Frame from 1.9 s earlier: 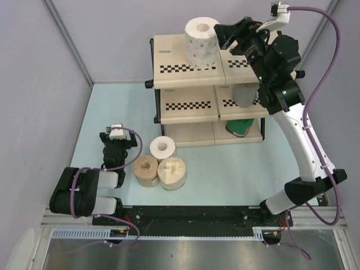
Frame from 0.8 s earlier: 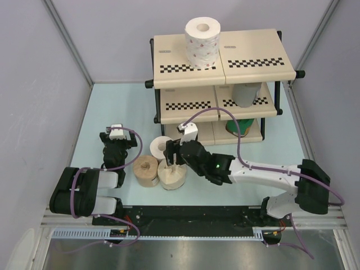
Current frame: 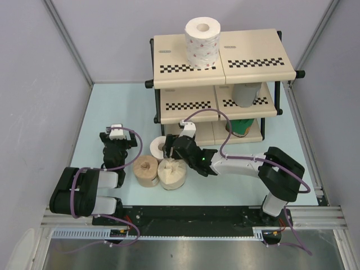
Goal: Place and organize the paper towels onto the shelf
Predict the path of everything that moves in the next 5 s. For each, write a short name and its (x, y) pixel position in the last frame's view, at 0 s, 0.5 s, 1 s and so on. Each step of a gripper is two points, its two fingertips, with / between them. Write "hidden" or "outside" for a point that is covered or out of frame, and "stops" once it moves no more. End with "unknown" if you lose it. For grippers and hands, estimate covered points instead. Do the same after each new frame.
white floral-print paper roll: (163, 151) (163, 151) (174, 152) (193, 153) (215, 152) (232, 138) (251, 118) (245, 173) (228, 178) (230, 181) (231, 182)
cream paper-wrapped roll: (172, 173) (172, 173) (176, 176) (183, 178) stops
robot's right gripper: (164, 147)/(179, 146) (164, 146)/(175, 146) (169, 146)/(178, 146) (197, 149)/(205, 149) (221, 148)/(228, 149) (236, 133)/(244, 132) (259, 101)/(269, 100) (276, 65)/(287, 65) (243, 110)/(255, 110) (229, 148)/(245, 149) (232, 168)/(248, 171)

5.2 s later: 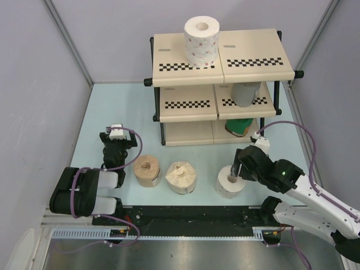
white floral-print paper roll: (231, 182) (231, 182) (231, 182) (230, 179) (229, 171) (230, 150) (234, 122) (244, 100) (252, 78) (255, 55) (259, 40)
robot's right gripper: (233, 169)/(248, 172) (235, 174)/(249, 178) (233, 178)/(246, 182) (234, 179)/(243, 182) (234, 166)/(243, 169) (237, 146)/(245, 148) (241, 121)/(250, 123) (251, 98)/(261, 99) (271, 73)/(282, 76) (263, 56)/(275, 58) (272, 33)/(285, 35)

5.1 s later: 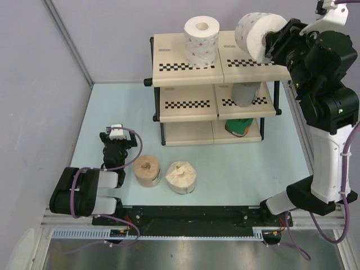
white floral-print paper roll: (260, 37) (254, 47) (247, 50) (245, 47) (242, 44) stops
robot's right gripper: (271, 35)/(282, 37) (264, 45)/(275, 47) (257, 48)/(267, 50) (251, 43)/(268, 46) (250, 35)/(268, 39) (245, 30)/(262, 34) (243, 28)/(260, 32) (244, 28)/(261, 30) (264, 23)/(284, 24) (191, 56)/(209, 47) (141, 71)/(160, 62)

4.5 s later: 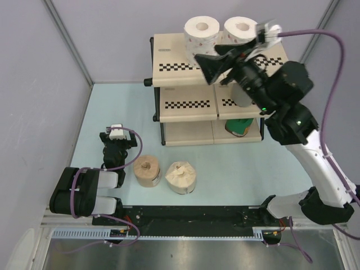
robot's right gripper: (197, 54)/(215, 45) (143, 72)/(162, 62) (132, 50)/(154, 44) (145, 34)/(166, 32) (147, 37)/(168, 36) (155, 33)/(176, 33) (162, 33)/(183, 34) (166, 33)/(187, 35) (169, 33)/(189, 36) (153, 40)/(175, 39) (142, 49)/(167, 39)

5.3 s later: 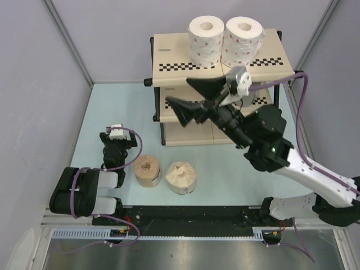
robot's right gripper: (167, 96)/(186, 79) (177, 163)/(195, 154) (185, 159)/(203, 157) (179, 169)/(196, 166) (181, 174)/(197, 171) (182, 174)/(195, 172) (186, 174)/(197, 172) (197, 158)/(211, 159) (187, 167)/(202, 164) (183, 175)/(196, 172) (186, 175)/(194, 173)

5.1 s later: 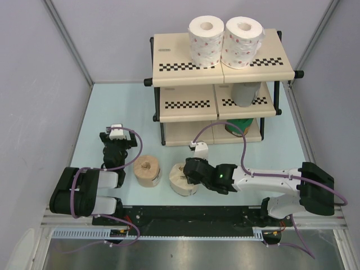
cream paper-wrapped roll: (184, 179) (193, 162) (203, 139) (209, 115) (207, 104) (202, 101) (199, 99) (197, 98) (196, 96) stops
robot's right gripper: (187, 174)/(193, 173) (196, 162)/(202, 161) (212, 134)/(219, 133) (220, 109)/(227, 110) (214, 101)/(221, 102) (208, 98)/(215, 99) (205, 96)/(217, 97) (204, 93)/(220, 95) (205, 90)/(221, 94) (204, 88)/(221, 92) (232, 87)/(249, 93)

